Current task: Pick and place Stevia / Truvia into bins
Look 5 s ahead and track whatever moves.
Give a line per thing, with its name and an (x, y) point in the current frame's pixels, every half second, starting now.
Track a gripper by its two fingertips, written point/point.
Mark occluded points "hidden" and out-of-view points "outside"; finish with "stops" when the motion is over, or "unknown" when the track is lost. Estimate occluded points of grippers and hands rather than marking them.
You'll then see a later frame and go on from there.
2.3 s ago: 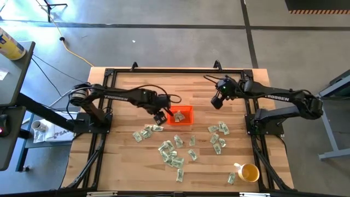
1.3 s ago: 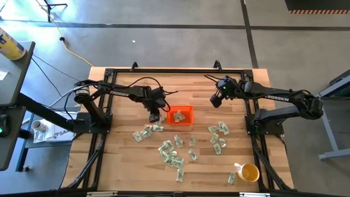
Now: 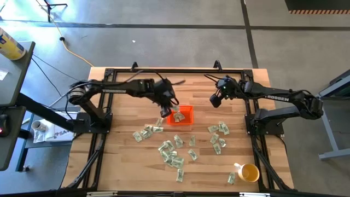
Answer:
green sweetener packet: (175, 109) (176, 114) (177, 116) (177, 116) (177, 116) (177, 116) (177, 116) hidden (177, 116) stops
green sweetener packet: (159, 122) hidden hidden hidden hidden hidden (176, 116) stops
robot's left gripper: (172, 106)/(172, 106) (154, 106)/(160, 113) (154, 116)/(160, 120) (156, 119)/(162, 124) (156, 119)/(157, 120) (156, 119)/(157, 120) (170, 108)/(171, 108) (174, 111)/(178, 115) (160, 111)/(165, 117) (151, 109)/(155, 115) (144, 105)/(147, 111)
robot's right gripper: (210, 96)/(218, 89) (210, 97)/(218, 89) (210, 95)/(218, 87) (211, 95)/(218, 87) (211, 95)/(218, 87) (211, 95)/(218, 87) (210, 95)/(217, 87) (212, 105)/(217, 95) (213, 123)/(213, 112) (213, 130)/(212, 119) (212, 127)/(213, 123)

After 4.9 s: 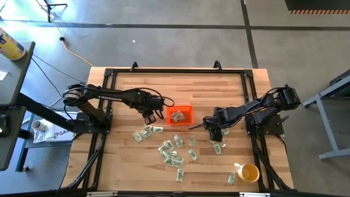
robot's left gripper: (145, 106)/(148, 112) (136, 103)/(140, 108) (133, 111)/(137, 115) (138, 117)/(142, 120) (144, 123)/(148, 127) (145, 128)/(148, 131) (150, 126)/(151, 127) (147, 122)/(149, 124) (144, 122)/(149, 126) (150, 125)/(150, 126) (151, 124)/(152, 125)
robot's right gripper: (212, 129)/(213, 123) (208, 121)/(209, 121) (192, 110)/(192, 109) (184, 111)/(187, 107) (188, 111)/(193, 101) (191, 107)/(195, 98) (190, 103)/(194, 94) (194, 97)/(199, 88) stops

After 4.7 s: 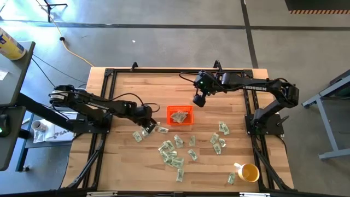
orange plastic bin: (180, 115) (180, 115) (181, 114) (183, 114) (184, 114) stops
green sweetener packet: (180, 117) (180, 117) (181, 116) (183, 115) (184, 115) (187, 116) stops
green sweetener packet: (155, 127) (156, 126) (160, 120) (165, 113) (172, 111) (181, 112) (191, 113) stops
robot's left gripper: (150, 124)/(151, 124) (149, 123)/(153, 126) (153, 124)/(157, 127) (159, 116)/(160, 116) (164, 107)/(165, 107) (176, 105)/(176, 105) (169, 111)/(172, 116) (165, 122)/(165, 129) (163, 126)/(163, 133) (162, 122)/(162, 123) (171, 104)/(171, 105)
robot's right gripper: (195, 96)/(199, 88) (196, 97)/(201, 88) (196, 97)/(201, 88) (197, 92)/(203, 83) (204, 89)/(209, 81) (205, 91)/(210, 82) (205, 92)/(209, 82) (202, 99)/(204, 89) (203, 101)/(206, 90) (204, 99)/(208, 89) (210, 104)/(216, 95)

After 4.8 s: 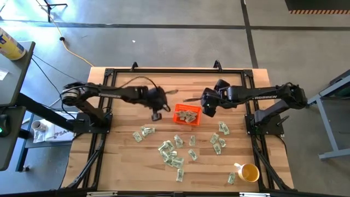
robot's left gripper: (164, 107)/(164, 108) (180, 110)/(180, 110) (180, 109)/(180, 113) (168, 101)/(171, 107) (155, 102)/(158, 108) (155, 102)/(158, 107) stops
robot's right gripper: (207, 101)/(213, 91) (214, 108)/(221, 100) (214, 105)/(221, 96) (218, 117)/(221, 108) (222, 127)/(229, 122) (221, 127)/(226, 124) (224, 127)/(224, 127) (227, 121)/(228, 121) (230, 132)/(234, 126) (226, 129)/(230, 123) (227, 133)/(229, 126)

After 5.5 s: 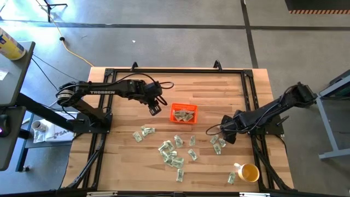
green sweetener packet: (149, 130) (149, 130) (149, 130) (149, 130) hidden hidden hidden hidden (174, 112) (183, 114) (184, 114)
green sweetener packet: hidden hidden (218, 125) (191, 108) (189, 111) (187, 113) (185, 115) stops
robot's left gripper: (154, 98)/(157, 104) (154, 99)/(157, 104) (154, 100)/(157, 105) (153, 104)/(156, 110) (144, 113)/(147, 117) (149, 124)/(149, 130) (150, 125)/(151, 130) (157, 121)/(158, 122) (175, 105)/(175, 105) (176, 108)/(179, 113) (146, 118)/(146, 125)
robot's right gripper: (229, 132)/(232, 125) (230, 133)/(231, 129) (222, 126)/(222, 126) (194, 112)/(194, 111) (186, 111)/(188, 108) (194, 109)/(197, 100) (195, 107)/(198, 97) (197, 101)/(201, 91) (202, 95)/(205, 86) (202, 97)/(205, 87) (199, 100)/(201, 90)

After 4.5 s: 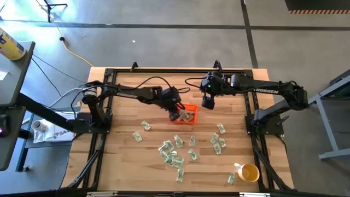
green sweetener packet: (146, 125) (146, 125) (146, 125) (150, 122) (174, 107) (185, 110) (184, 113) stops
green sweetener packet: (221, 129) (221, 129) (221, 129) (221, 129) (221, 129) (221, 129) hidden hidden hidden hidden (183, 115)
robot's left gripper: (176, 108)/(179, 113) (146, 118)/(146, 125) (146, 122)/(144, 128) (146, 121)/(146, 122) (175, 108)/(175, 109) (182, 107)/(183, 112) (171, 104)/(172, 112) (152, 103)/(155, 109) (135, 111)/(139, 116) (131, 117)/(135, 122) (133, 126)/(137, 130)
robot's right gripper: (202, 97)/(205, 87) (199, 100)/(201, 90) (199, 102)/(201, 92) (203, 99)/(206, 89) (215, 111)/(217, 101) (217, 120)/(217, 110) (219, 125)/(226, 119) (217, 130)/(225, 125) (219, 130)/(222, 129) (204, 116)/(204, 116) (188, 112)/(190, 111)

